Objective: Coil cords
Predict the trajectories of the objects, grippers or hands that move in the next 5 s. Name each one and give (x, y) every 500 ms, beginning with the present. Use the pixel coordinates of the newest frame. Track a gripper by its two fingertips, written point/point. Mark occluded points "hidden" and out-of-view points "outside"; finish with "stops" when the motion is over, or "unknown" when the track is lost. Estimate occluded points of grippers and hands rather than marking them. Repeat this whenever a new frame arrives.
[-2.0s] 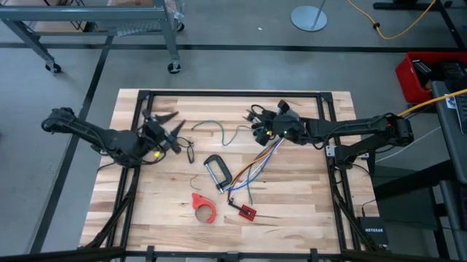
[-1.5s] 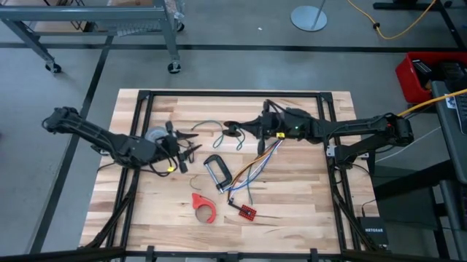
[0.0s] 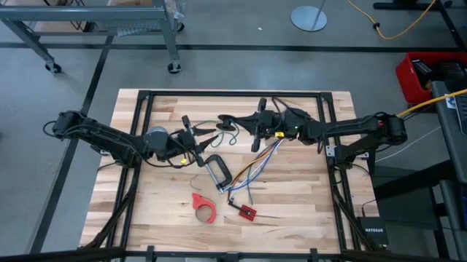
black spool: (226, 123) (229, 116) (228, 116) (228, 116) (231, 120) (234, 126) (232, 123) (229, 113) stops
robot's left gripper: (216, 131)/(218, 136) (223, 134)/(226, 140) (229, 138)/(231, 144) (230, 141)/(231, 143) (226, 135)/(226, 135) (213, 125)/(213, 125) (215, 126)/(215, 127) (218, 131)/(221, 138) (227, 134)/(230, 142) (230, 135)/(232, 144) (231, 138)/(231, 140)
robot's right gripper: (233, 120)/(233, 120) (237, 111)/(237, 111) (236, 112)/(236, 112) (236, 112)/(236, 112) (237, 116)/(237, 116) (244, 122)/(244, 122) (239, 122)/(239, 122) (237, 110)/(237, 110) stops

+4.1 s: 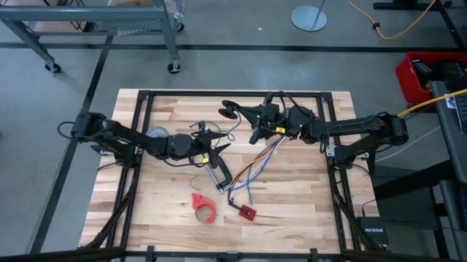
black spool: (229, 109) (229, 110) (229, 110) (234, 121) (236, 121) (236, 125) (240, 122) (233, 116) (225, 111) (226, 111) (231, 113)
robot's left gripper: (228, 135)/(231, 144) (230, 136)/(232, 143) (231, 139)/(231, 139) (223, 132)/(223, 133) (223, 127)/(223, 127) (223, 128)/(223, 128) (224, 122)/(224, 122) (232, 128)/(232, 128) (232, 128)/(232, 128) (229, 130)/(229, 130) (227, 131)/(227, 133)
robot's right gripper: (237, 108)/(237, 108) (237, 108)/(237, 108) (237, 108)/(237, 108) (240, 119)/(240, 119) (244, 120)/(244, 120) (241, 121)/(241, 121) (248, 122)/(248, 122) (239, 116)/(239, 116) (233, 109)/(233, 109) (236, 109)/(236, 109) (241, 107)/(241, 107)

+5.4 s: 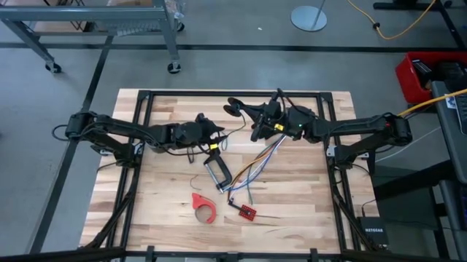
black spool: (233, 107) (233, 109) (233, 111) (233, 113) (236, 121) (242, 130) (238, 125) (232, 119) (229, 114) stops
robot's left gripper: (224, 129)/(228, 136) (230, 132)/(233, 138) (231, 131)/(232, 135) (230, 134)/(230, 135) (221, 134)/(221, 134) (218, 126)/(218, 126) (225, 120)/(225, 120) (233, 128)/(233, 128) (232, 131)/(232, 131) (228, 129)/(229, 131) (223, 130)/(225, 135)
robot's right gripper: (242, 106)/(242, 106) (241, 107)/(241, 107) (241, 110)/(241, 110) (241, 110)/(241, 110) (243, 121)/(243, 121) (249, 128)/(249, 128) (251, 127)/(251, 127) (239, 118)/(239, 118) (235, 112)/(235, 112) stops

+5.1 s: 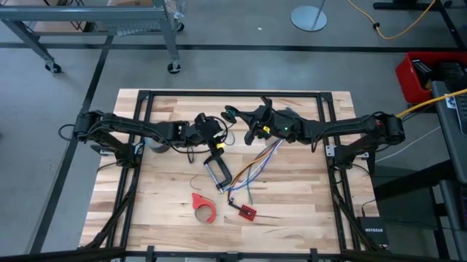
green cord: (229, 127) (230, 124) (229, 122) (229, 122) (233, 125) (238, 128) (239, 125) (240, 124) (241, 123) stops
black spool: (230, 114) (231, 112) (231, 111) (231, 110) (231, 110) (232, 109) (234, 108) (236, 107) stops
robot's left gripper: (223, 130)/(225, 135) (223, 129)/(226, 134) (226, 128)/(229, 133) (227, 128)/(229, 132) (227, 131)/(228, 132) (228, 133)/(231, 138) (238, 133)/(240, 139) (241, 139)/(242, 146) (242, 137)/(243, 144) (245, 137)/(246, 144) (250, 134)/(251, 141)
robot's right gripper: (238, 112)/(238, 112) (240, 110)/(240, 110) (239, 109)/(239, 109) (238, 109)/(238, 109) (238, 108)/(238, 108) (239, 108)/(239, 108) (244, 104)/(244, 104) stops

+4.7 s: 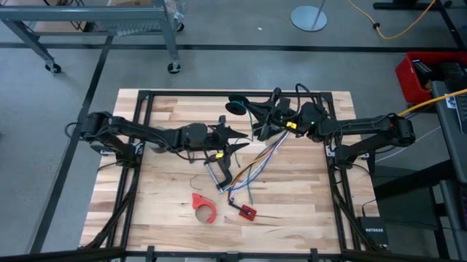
green cord: (244, 125) (244, 124) (244, 124) (243, 124) (242, 124) (239, 127) (236, 130) (232, 133) (230, 133) (227, 128) (226, 126)
black spool: (237, 105) (237, 105) (238, 104) (235, 103) (234, 103) (236, 110) (239, 118) (241, 124) (236, 124) (226, 117) (223, 113)
robot's left gripper: (248, 136)/(249, 143) (250, 133)/(252, 140) (251, 133)/(252, 140) (251, 134)/(252, 140) (251, 134)/(252, 140) (252, 137)/(252, 137) (239, 135)/(239, 135) (224, 126)/(224, 126) (228, 127)/(228, 127) (232, 128)/(232, 128) (232, 128)/(232, 128)
robot's right gripper: (244, 103)/(244, 103) (244, 103)/(244, 103) (245, 101)/(245, 101) (243, 102)/(243, 102) (242, 102)/(242, 102) (242, 102)/(242, 102) (247, 114)/(247, 114) (249, 123)/(249, 123) (244, 123)/(244, 123) (233, 115)/(233, 115) (232, 110)/(232, 110)

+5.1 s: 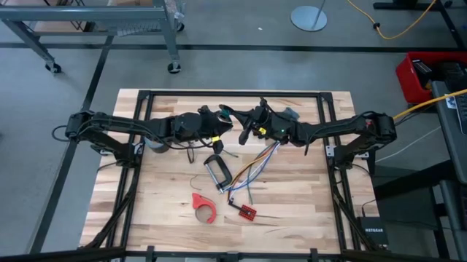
green cord: (225, 125) (234, 119) (241, 115) (244, 123) (247, 130) (249, 136) (251, 140) (251, 139) (251, 138) (247, 134) (240, 128)
black spool: (223, 113) (228, 108) (233, 105) (237, 113) (241, 122) (243, 127) (244, 131) (244, 129) (244, 129) (245, 126) (245, 122)
robot's left gripper: (232, 128)/(232, 129) (227, 132)/(229, 137) (231, 134)/(233, 139) (252, 142)/(253, 147) (258, 155)/(258, 160) (260, 147)/(260, 153) (259, 141)/(260, 147) (259, 137)/(260, 142) (259, 140)/(259, 140) (255, 138)/(255, 138) (234, 123)/(234, 123)
robot's right gripper: (232, 110)/(232, 110) (234, 108)/(234, 108) (240, 102)/(240, 102) (248, 111)/(248, 111) (249, 119)/(249, 119) (249, 125)/(249, 125) (250, 126)/(250, 126) (250, 125)/(250, 125) (250, 125)/(250, 124) (249, 117)/(249, 117) (252, 119)/(252, 119)

